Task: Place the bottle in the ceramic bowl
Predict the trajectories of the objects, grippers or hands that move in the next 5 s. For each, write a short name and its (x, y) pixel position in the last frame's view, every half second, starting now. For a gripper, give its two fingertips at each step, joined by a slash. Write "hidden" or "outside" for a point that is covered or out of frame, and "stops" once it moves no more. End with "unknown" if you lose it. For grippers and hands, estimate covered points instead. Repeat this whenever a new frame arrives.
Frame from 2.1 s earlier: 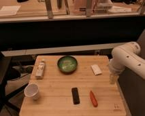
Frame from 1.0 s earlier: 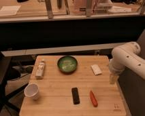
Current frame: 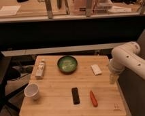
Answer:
robot's right gripper: (112, 83)/(108, 67) (104, 81)/(98, 65) (97, 79)/(89, 64) (92, 76)/(83, 62) (88, 74)/(77, 61) (82, 72)/(71, 60) (77, 70)/(65, 60) (72, 69)/(60, 59) (69, 68)/(56, 59) (66, 67)/(52, 59) (64, 66)/(50, 60)

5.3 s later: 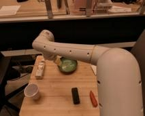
robot's right gripper: (62, 65)/(48, 60) (60, 65)/(46, 60) (59, 64)/(45, 60) (55, 64)/(41, 61) (54, 64)/(40, 61) (53, 65)/(39, 63) (53, 67)/(39, 65) (52, 67)/(38, 66) (51, 69)/(37, 68) (51, 70)/(37, 69) (51, 70)/(37, 69)

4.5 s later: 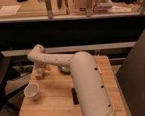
white bottle: (41, 70) (41, 70) (41, 70) (41, 70) (41, 70) (41, 70) (41, 70) (43, 69) (44, 69) (44, 68) (46, 67)
robot's right gripper: (51, 70)/(37, 69) (51, 70)/(37, 69) (51, 71)/(37, 70) (51, 70)/(37, 69) (51, 70)/(38, 69) (51, 70)/(37, 69) (51, 70)/(37, 69) (51, 70)/(38, 69) (49, 70)/(41, 69) (46, 69)/(44, 68) (49, 67)/(47, 67)

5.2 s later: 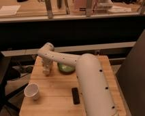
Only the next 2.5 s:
white bottle: (47, 66) (52, 64) (59, 62) (63, 62) (65, 62) (68, 61)
robot's right gripper: (49, 67)/(48, 66) (54, 65)/(54, 64) (60, 63)/(59, 63) (64, 63)/(64, 62) (68, 62)/(67, 61) (72, 62)/(64, 59)

